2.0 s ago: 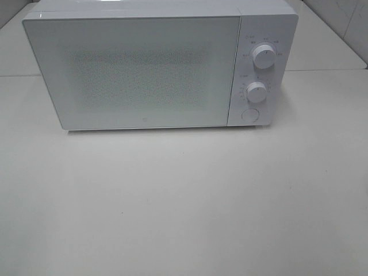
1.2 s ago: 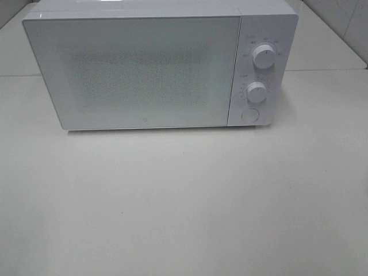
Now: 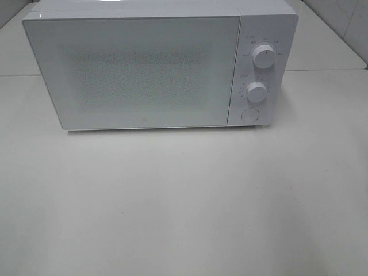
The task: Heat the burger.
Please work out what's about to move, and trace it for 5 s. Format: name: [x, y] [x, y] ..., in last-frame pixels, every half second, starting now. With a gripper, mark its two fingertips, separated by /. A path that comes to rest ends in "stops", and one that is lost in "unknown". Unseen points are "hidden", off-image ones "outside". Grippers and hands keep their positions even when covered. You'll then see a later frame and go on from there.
black robot gripper: outside [362, 78]/[361, 81] [325, 99]/[323, 103] [305, 111]/[303, 115] [287, 135]/[286, 138] [268, 135]/[267, 138] [251, 125]/[251, 128] [244, 121]/[244, 124] [246, 116]/[246, 120] stops

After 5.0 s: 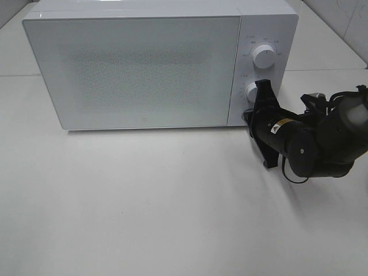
white microwave door: [138, 74] [138, 74] [133, 89] [117, 109] [88, 127] [82, 131] stops
black robot gripper: [245, 114]/[245, 117] [244, 114]/[244, 117] [243, 114]/[243, 117] [243, 114]/[243, 117] [245, 113]/[245, 117] [250, 115]/[250, 119] [257, 123]/[257, 126] [265, 130]/[264, 133] [276, 146]/[275, 150] [273, 164]/[275, 169] [294, 169]/[297, 175]

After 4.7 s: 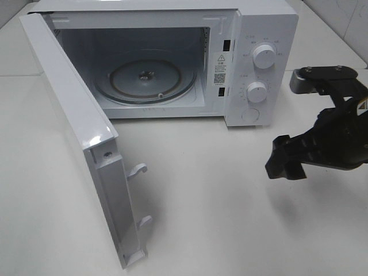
black robot gripper: [270, 172]/[274, 176] [309, 168]/[313, 174] [348, 164]/[351, 171] [360, 165]/[364, 173] [362, 169]/[366, 176] outside outside outside outside outside outside

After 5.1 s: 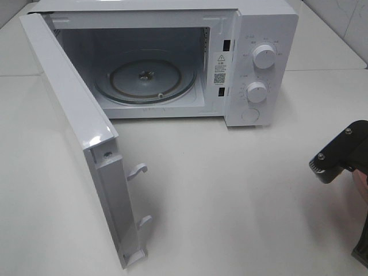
pink plate: [366, 183] [357, 175] [316, 166] [274, 159] [236, 156] [210, 138] [181, 119] [162, 107] [155, 95] [151, 85] [142, 78]
burger: hidden [363, 144] [307, 135] [253, 129] [211, 131] [186, 115] [159, 98] [142, 87] [138, 76] [137, 66] [129, 61]
black robot gripper: outside outside outside [303, 134]/[307, 167] [267, 134]/[276, 167] [240, 117]/[250, 148] [206, 96]/[216, 125] [183, 82]/[193, 109] [173, 70]/[183, 96] [168, 60]/[177, 86] [157, 55]/[164, 79]

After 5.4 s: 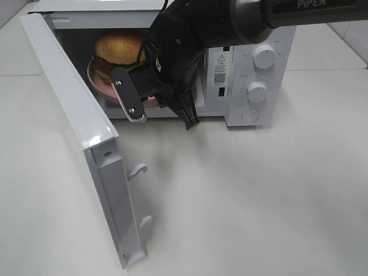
pink plate: [136, 75] [137, 74] [138, 74] [141, 73] [146, 72] [146, 72] [145, 73] stops
burger: [122, 59] [124, 58] [125, 57] [128, 56] stops
black robot gripper: [148, 53]/[155, 76] [148, 55]/[155, 76] [148, 58]/[155, 77] [150, 60]/[157, 77] [155, 62]/[162, 78] [155, 63]/[161, 80] [154, 62]/[161, 83] [155, 61]/[162, 87] [156, 61]/[162, 92] [158, 60]/[163, 95] [161, 61]/[166, 98]

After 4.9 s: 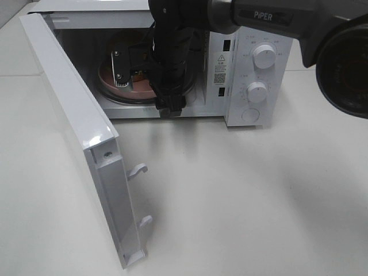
black robot gripper: [160, 60]/[165, 97] [165, 62]/[170, 103] [186, 70]/[191, 116] [208, 78]/[212, 128] [237, 89]/[243, 143] [301, 109]/[298, 164] [343, 115]/[329, 168] outside outside outside outside

